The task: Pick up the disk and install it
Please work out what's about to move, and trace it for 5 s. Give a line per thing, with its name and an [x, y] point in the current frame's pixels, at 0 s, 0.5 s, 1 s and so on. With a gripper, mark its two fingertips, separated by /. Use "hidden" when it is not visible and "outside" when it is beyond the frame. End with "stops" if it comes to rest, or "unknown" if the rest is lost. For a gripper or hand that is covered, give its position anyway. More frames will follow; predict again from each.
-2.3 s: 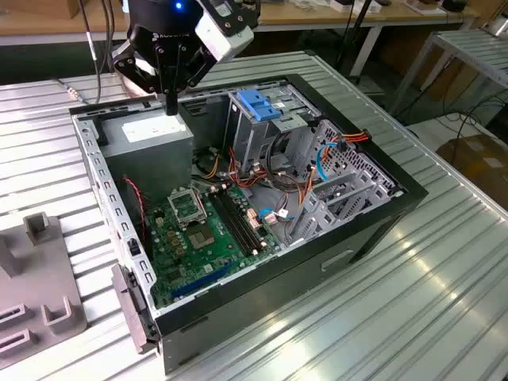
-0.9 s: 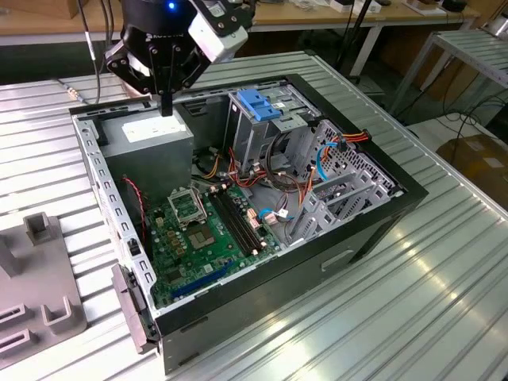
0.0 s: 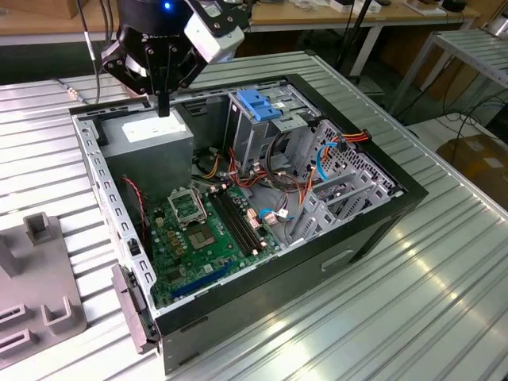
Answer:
gripper: [164, 116]/[164, 116] [162, 116]/[161, 116] [160, 117]/[160, 117] [158, 117]/[158, 117] [156, 117]/[156, 117] [154, 118]/[154, 118] [153, 118]/[153, 118] [151, 118]/[151, 118] [150, 119]/[150, 119] stops

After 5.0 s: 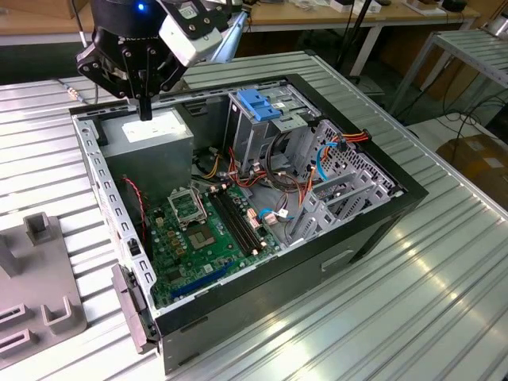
gripper: [147, 120]/[146, 120] [145, 120]/[145, 120] [144, 120]/[143, 120] [142, 121]/[142, 121] [140, 121]/[140, 121] [139, 121]/[139, 121] [137, 122]/[137, 122] [136, 122]/[135, 122] [133, 123]/[133, 123] [131, 123]/[131, 123] [129, 124]/[129, 124]

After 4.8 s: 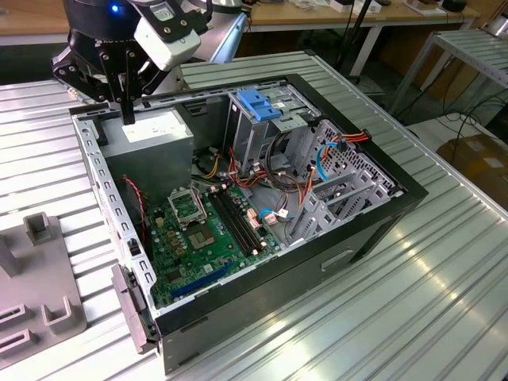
gripper: [130, 124]/[130, 124] [128, 124]/[128, 124] [126, 125]/[126, 125] [123, 125]/[123, 125] [122, 126]/[121, 126] [119, 126]/[119, 126] [114, 127]/[114, 127] [110, 128]/[110, 128] [107, 129]/[106, 129] [103, 130]/[103, 130] [100, 131]/[100, 131]

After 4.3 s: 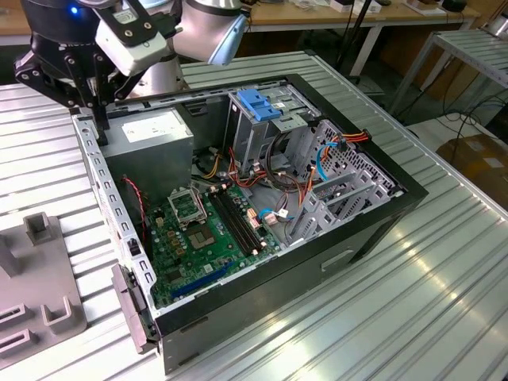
gripper: [105, 129]/[105, 129] [102, 130]/[102, 130] [97, 131]/[97, 131] [93, 132]/[93, 132] [89, 133]/[88, 133] [85, 134]/[85, 134] [81, 135]/[81, 135] [77, 136]/[77, 136] [73, 137]/[73, 137] [70, 137]/[70, 138] [65, 139]/[65, 139]

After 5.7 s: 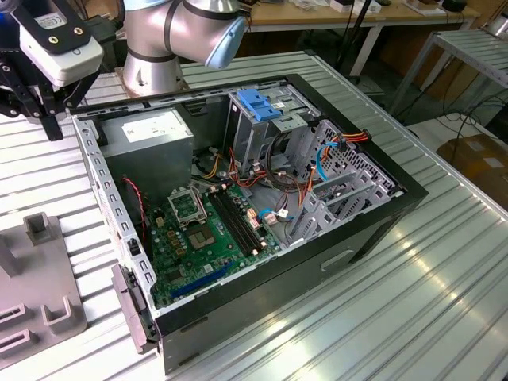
gripper: [59, 140]/[59, 140] [55, 141]/[55, 141] [51, 142]/[51, 142] [44, 143]/[44, 144] [38, 145]/[38, 145] [31, 147]/[31, 147] [23, 148]/[23, 148] [15, 150]/[15, 150] [5, 153]/[4, 153] outside outside

